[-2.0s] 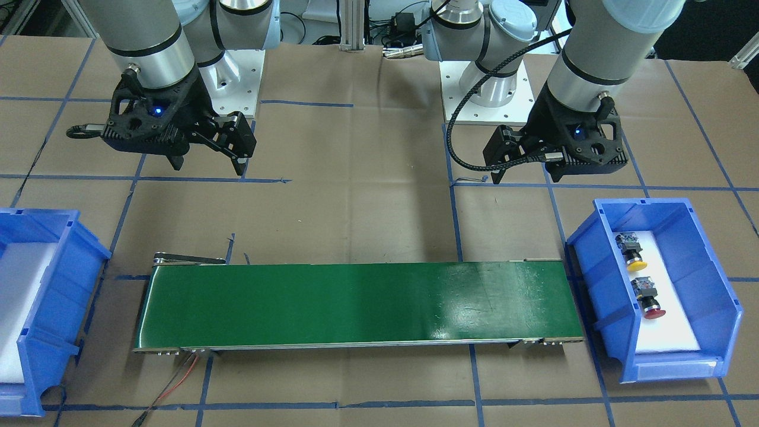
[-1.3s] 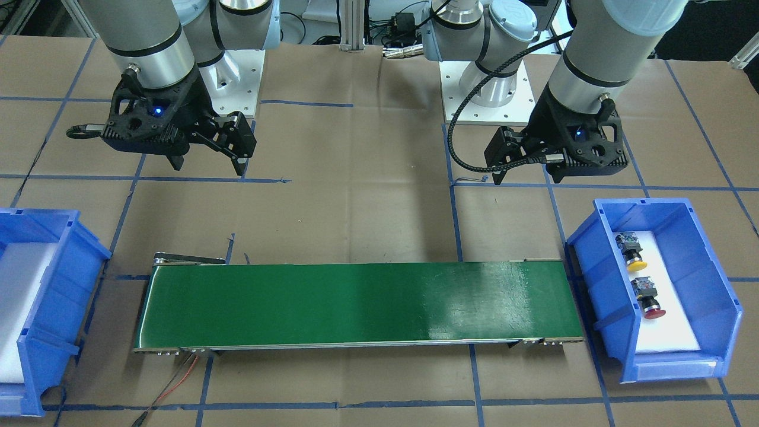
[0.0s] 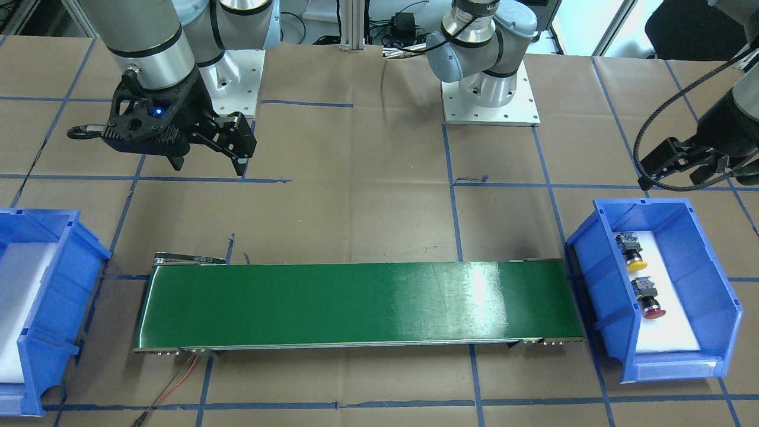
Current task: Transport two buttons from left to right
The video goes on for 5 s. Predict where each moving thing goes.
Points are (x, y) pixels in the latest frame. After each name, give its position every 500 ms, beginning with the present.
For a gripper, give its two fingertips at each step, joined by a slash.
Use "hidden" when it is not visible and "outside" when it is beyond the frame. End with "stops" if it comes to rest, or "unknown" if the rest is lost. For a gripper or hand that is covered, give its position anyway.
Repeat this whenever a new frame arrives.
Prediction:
yellow push button: (632, 253) (632, 253) (632, 253) (632, 253) (632, 253) (632, 253) (633, 253) (637, 253) (667, 244) (676, 243) (627, 265)
robot's left gripper: (689, 183)/(641, 187) (708, 196)/(663, 197) (687, 217)/(646, 217) (671, 234)/(631, 230) (655, 244)/(616, 241) (645, 246)/(607, 244) (641, 249)/(609, 247) (640, 250)/(623, 250) (667, 246)/(649, 246) (703, 227)/(683, 227) (684, 240)/(663, 240)

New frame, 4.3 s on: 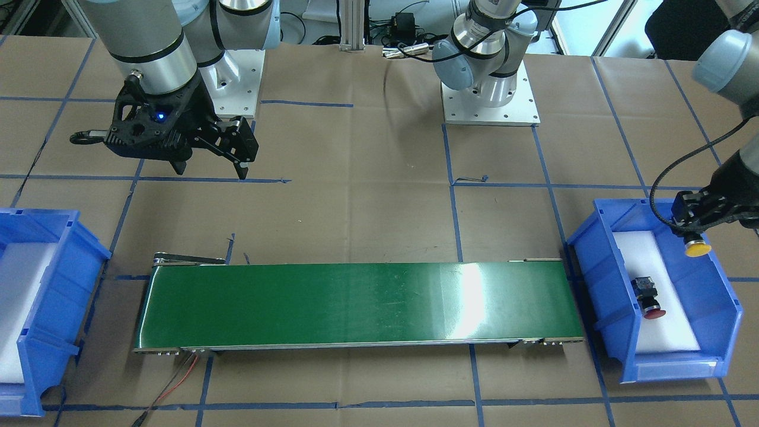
yellow push button: (691, 236) (642, 259) (593, 281) (548, 296) (519, 302) (511, 302) (499, 302) (486, 302) (474, 301) (462, 301) (450, 301)
robot's left gripper: (692, 232)/(673, 231) (703, 231)/(682, 231) (620, 260)/(600, 261) (541, 291)/(521, 292) (522, 291)/(503, 292) (519, 292)/(498, 293) (546, 290)/(501, 293) (570, 257)/(519, 260) (609, 247)/(556, 248) (682, 252)/(632, 253) (718, 264)/(671, 263)

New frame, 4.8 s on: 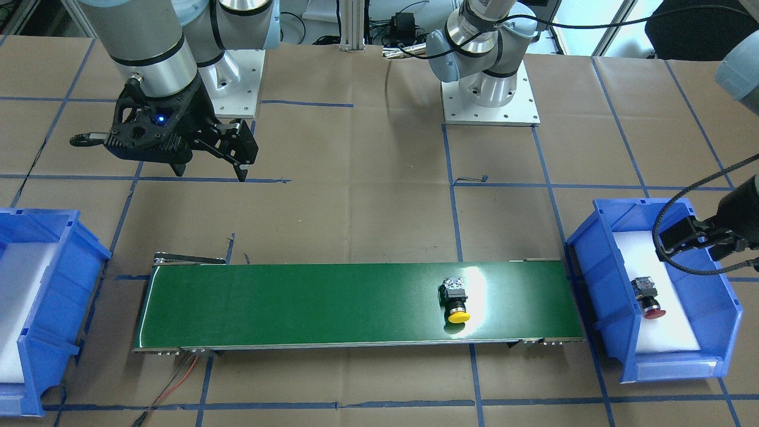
yellow push button: (455, 301) (443, 301) (431, 301) (419, 301) (407, 302) (395, 302) (382, 302) (370, 302) (357, 303) (345, 304) (332, 304)
red push button: (648, 298) (648, 298) (648, 298) (648, 298) (648, 298) (657, 289) (677, 273) (696, 256) (634, 266) (572, 275) (559, 283)
robot's left gripper: (709, 256)/(660, 257) (712, 275)/(665, 274) (691, 291)/(647, 290) (669, 299)/(628, 299) (664, 302)/(624, 301) (657, 306)/(642, 306) (673, 292)/(658, 292) (703, 264)/(685, 264) (671, 267)/(654, 268) (580, 279)/(563, 282) (546, 289)/(529, 291)
robot's right gripper: (242, 177)/(186, 172) (243, 177)/(186, 172) (244, 178)/(187, 173) (248, 197)/(193, 192) (252, 232)/(198, 227) (254, 248)/(201, 243) (254, 251)/(201, 246) (255, 257)/(203, 252) (257, 264)/(206, 260) (258, 271)/(207, 267) (262, 282)/(211, 278)

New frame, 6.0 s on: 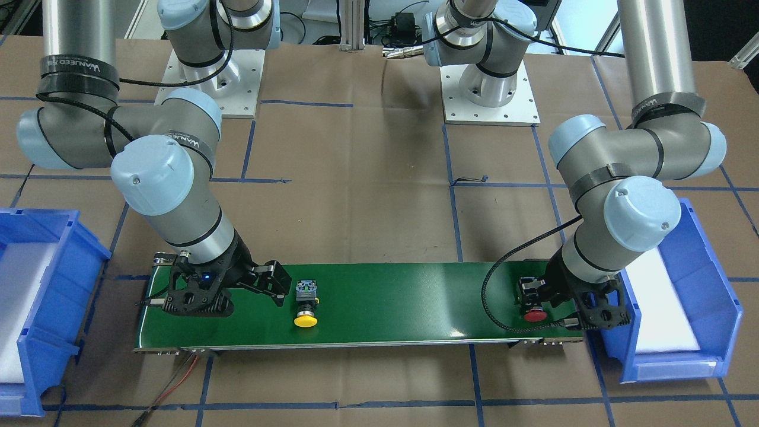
yellow push button: (306, 304) (293, 304) (280, 305) (268, 306) (256, 306) (244, 306) hidden hidden hidden hidden (25, 261)
red push button: (531, 300) (519, 300) (508, 300) (496, 300) (485, 300) (474, 300) (463, 301) (452, 301) (441, 301) (430, 302) (419, 302)
robot's left gripper: (549, 302)/(528, 305) (580, 302)/(532, 307) (579, 262)/(526, 267) (551, 208)/(496, 210) (552, 190)/(497, 192) (556, 182)/(501, 185) stops
robot's right gripper: (280, 301)/(231, 300) (278, 303)/(230, 302) (278, 303)/(230, 302) (271, 307)/(224, 305) (271, 309)/(224, 306) (264, 308)/(221, 305) (239, 291)/(217, 289) (114, 265)/(87, 264) outside (5, 249)/outside (37, 258)/(15, 255)

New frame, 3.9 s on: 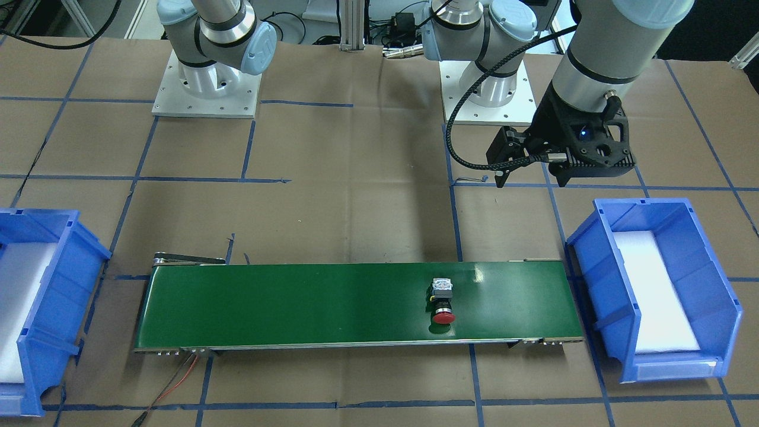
red push button: (442, 301) (432, 302) (421, 302) (410, 302) (399, 302) (388, 302) (378, 303) (368, 303) (357, 304) (347, 304) (336, 304)
robot's right gripper: outside outside (34, 256)/(11, 254) (45, 264)/(23, 261) (50, 265)/(29, 263) (56, 265)/(19, 261) (27, 265)/outside (24, 231)/outside (36, 221)/outside (104, 229)/(45, 215) (169, 245)/(107, 237)

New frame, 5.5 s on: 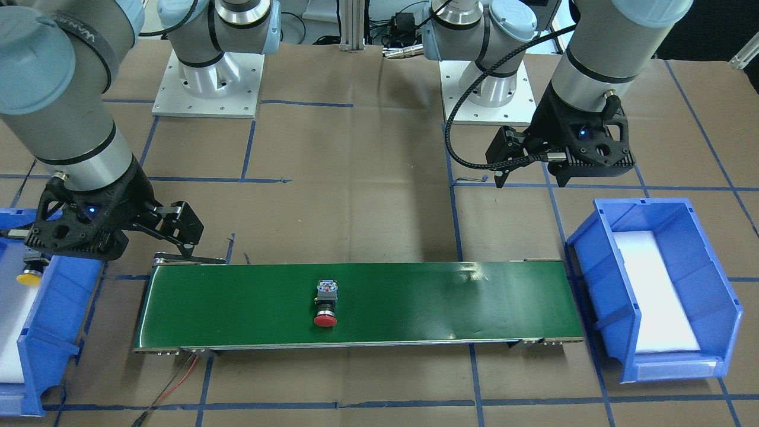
red push button: (326, 304) (314, 304) (302, 305) (291, 305) (279, 305) (266, 306) (254, 307) (240, 307) (222, 305) (115, 298) (18, 292)
robot's right gripper: (189, 252)/(128, 246) (205, 253)/(147, 250) (212, 262)/(157, 257) (224, 268)/(173, 260) (255, 280)/(208, 273) (274, 292)/(228, 284) (275, 298)/(231, 290) (263, 301)/(223, 293) (244, 296)/(224, 292) (154, 292)/(129, 289) (23, 276)/outside

